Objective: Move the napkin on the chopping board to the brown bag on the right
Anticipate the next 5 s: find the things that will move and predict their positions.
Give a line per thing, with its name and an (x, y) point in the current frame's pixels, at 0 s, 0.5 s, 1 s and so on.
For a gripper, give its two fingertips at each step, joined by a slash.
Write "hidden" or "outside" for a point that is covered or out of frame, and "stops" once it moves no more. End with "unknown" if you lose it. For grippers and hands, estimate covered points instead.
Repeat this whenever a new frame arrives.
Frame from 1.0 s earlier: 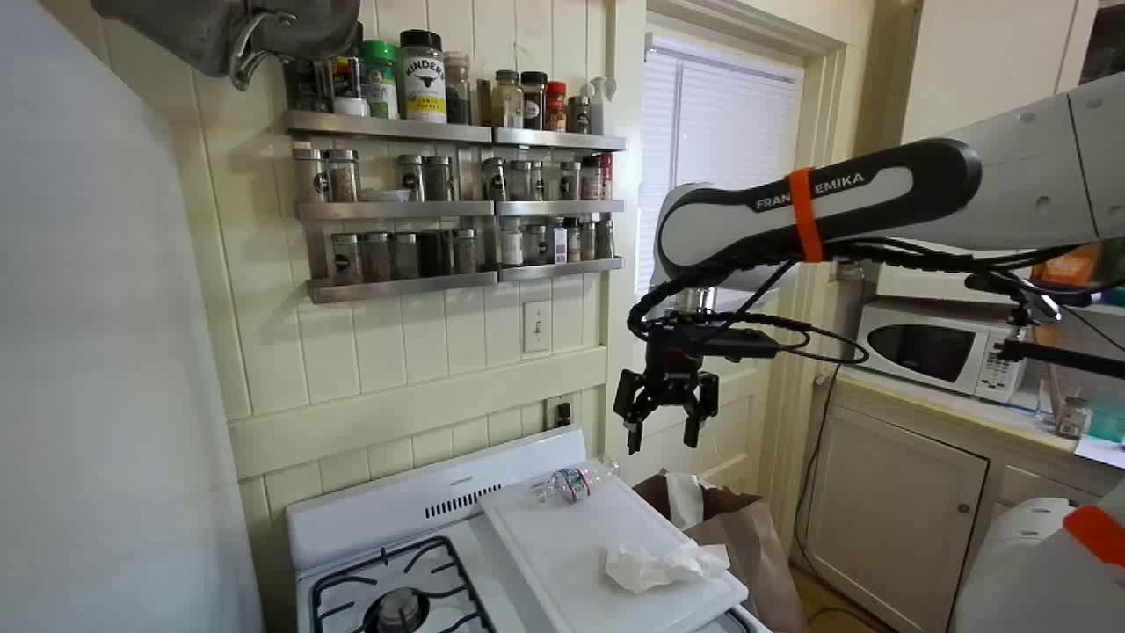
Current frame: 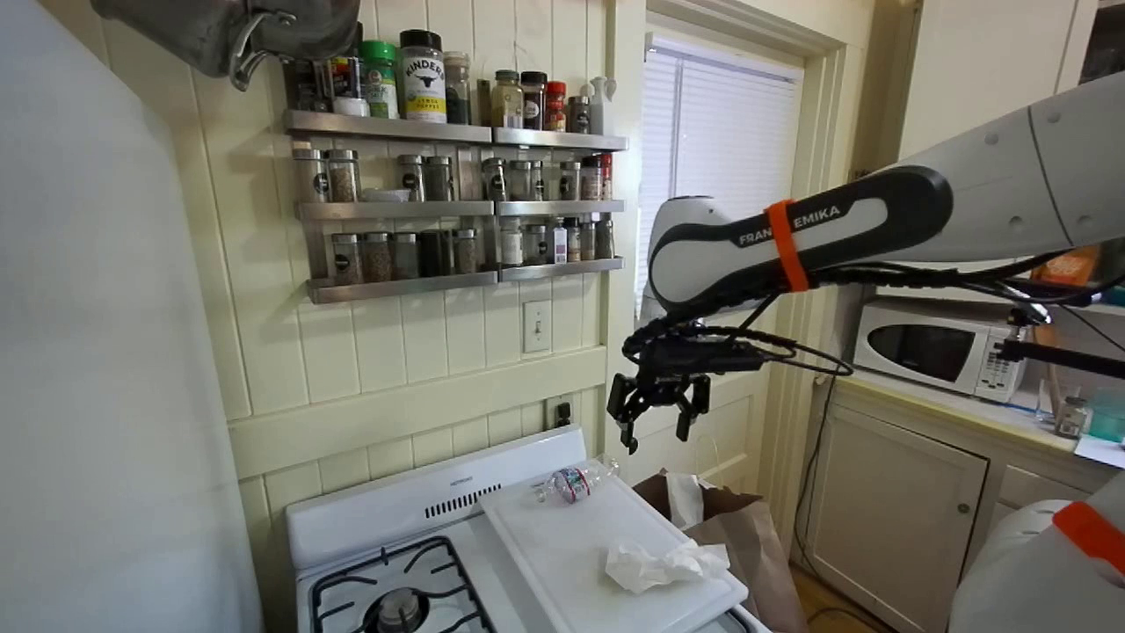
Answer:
white crumpled napkin: (664, 564) (664, 564) (664, 564) (664, 564) (664, 564) (667, 568) (667, 569) (660, 546) (650, 486) (662, 468) (677, 454)
gripper: (681, 439)/(630, 445) (654, 458)/(606, 465) (655, 463)/(607, 470) (684, 497)/(635, 507) (691, 528)/(640, 539) (685, 556)/(639, 564) (668, 572)/(651, 575) (653, 550)/(652, 550) (643, 477)/(642, 477) (646, 463)/(644, 463) (667, 440)/(666, 439)

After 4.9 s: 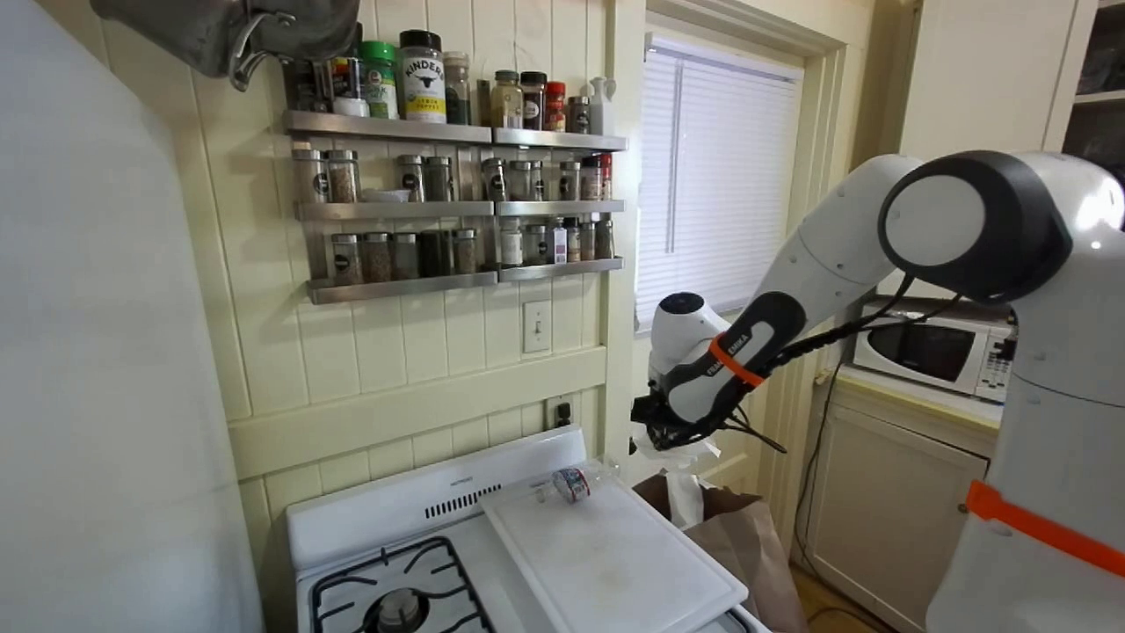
white crumpled napkin: (677, 452) (681, 468) (684, 484) (684, 510) stops
gripper: (664, 441)/(663, 441) (668, 454)/(667, 454) (671, 476)/(670, 476) (686, 482)/(666, 480) (689, 470)/(651, 465) (690, 438)/(652, 431) (674, 439)/(638, 430) (649, 458)/(612, 446) (639, 473)/(602, 460) (633, 484)/(597, 470) (628, 488)/(591, 472)

